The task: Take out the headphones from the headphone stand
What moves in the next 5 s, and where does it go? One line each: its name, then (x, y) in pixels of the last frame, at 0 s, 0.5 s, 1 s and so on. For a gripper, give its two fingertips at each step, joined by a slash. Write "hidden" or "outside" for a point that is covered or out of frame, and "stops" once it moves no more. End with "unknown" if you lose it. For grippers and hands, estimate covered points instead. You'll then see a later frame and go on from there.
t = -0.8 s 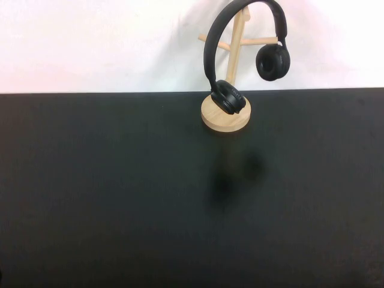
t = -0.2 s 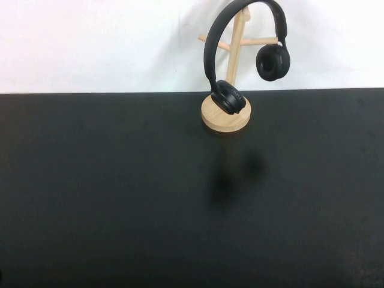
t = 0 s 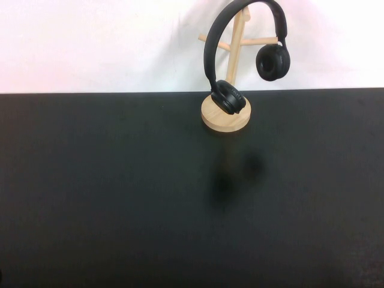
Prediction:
black headphones: (247, 56) (247, 56) (247, 56) (247, 56) (247, 56) (247, 56) (247, 56) (247, 56) (251, 55) (269, 45) (287, 47)
black robot gripper: outside outside outside (317, 122)/(341, 111) (246, 58)/(272, 45) (205, 36)/(239, 24) (208, 37)/(236, 26) (211, 40)/(224, 32) (214, 40)/(223, 35) (225, 29)/(234, 24) (236, 31)/(245, 26)

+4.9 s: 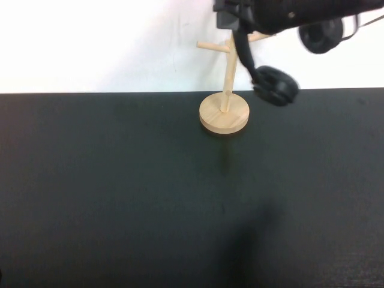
black headphones: (287, 35) (286, 96) (284, 156) (283, 217) (263, 204) (257, 202) stops
black robot gripper: (236, 18)/(246, 13) (233, 82)/(242, 78) (229, 147)/(238, 143) (225, 211)/(233, 208) (210, 198)/(218, 195) (214, 200)/(234, 188) (242, 208)/(268, 182) (286, 211)/(308, 173) outside outside outside

